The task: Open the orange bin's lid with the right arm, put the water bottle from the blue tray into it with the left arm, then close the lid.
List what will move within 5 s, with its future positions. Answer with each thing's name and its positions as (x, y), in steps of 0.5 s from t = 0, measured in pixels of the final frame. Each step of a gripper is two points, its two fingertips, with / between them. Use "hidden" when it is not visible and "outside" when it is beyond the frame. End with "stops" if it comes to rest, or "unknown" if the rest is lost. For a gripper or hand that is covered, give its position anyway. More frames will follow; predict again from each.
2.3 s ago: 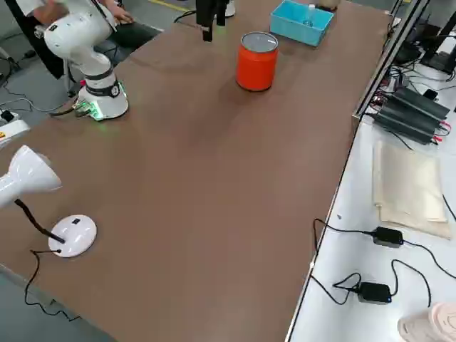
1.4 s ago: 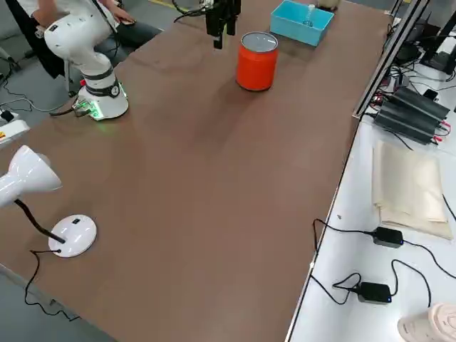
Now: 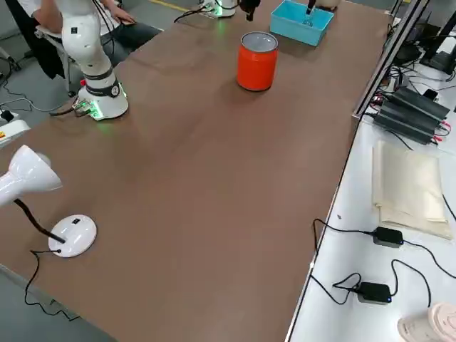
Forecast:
clear water bottle: (309, 21) (309, 21) (311, 18) (315, 13) (317, 9) (312, 7) (306, 6) (299, 7) (289, 12) (279, 17) (271, 24)
robot's left gripper: (310, 16)/(313, 12) (311, 16)/(313, 14) (314, 14)/(315, 12) outside outside outside outside outside outside (285, 1)/outside outside
robot's right gripper: (250, 21)/(250, 21) (259, 22)/(259, 22) (262, 32)/(262, 32) (264, 37)/(264, 37) (266, 38)/(266, 38) (268, 26)/(268, 26) (269, 24)/(269, 24) (263, 22)/(263, 22) (257, 29)/(257, 29) stops

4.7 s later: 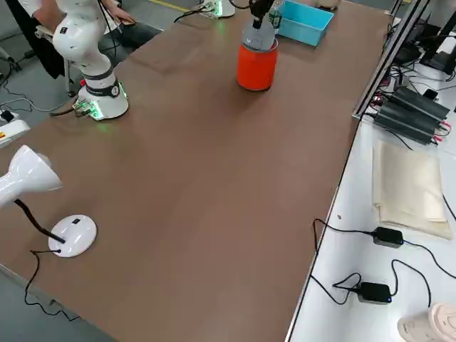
clear water bottle: (275, 19) (269, 26) hidden hidden hidden hidden hidden hidden hidden hidden hidden
robot's left gripper: (282, 0)/outside (276, 0)/outside (273, 12)/(271, 10) (277, 10)/(274, 6) outside outside outside outside outside stops
robot's right gripper: (257, 28)/(257, 28) (257, 28)/(257, 28) (257, 28)/(257, 28) (257, 28)/(257, 28) (266, 17)/(266, 17) (267, 24)/(267, 24) (264, 31)/(264, 31) (262, 37)/(262, 37) (263, 40)/(263, 40) (263, 41)/(263, 41) (261, 37)/(261, 37)

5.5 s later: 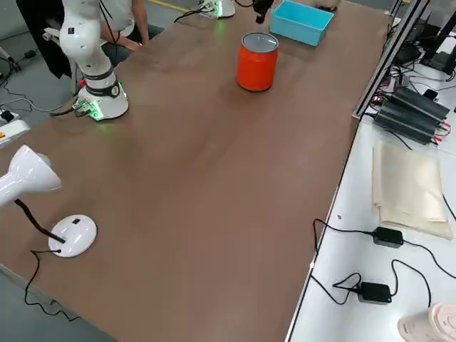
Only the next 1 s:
robot's right gripper: (259, 23)/(261, 22) (254, 28)/(266, 19) (234, 43)/(248, 32)

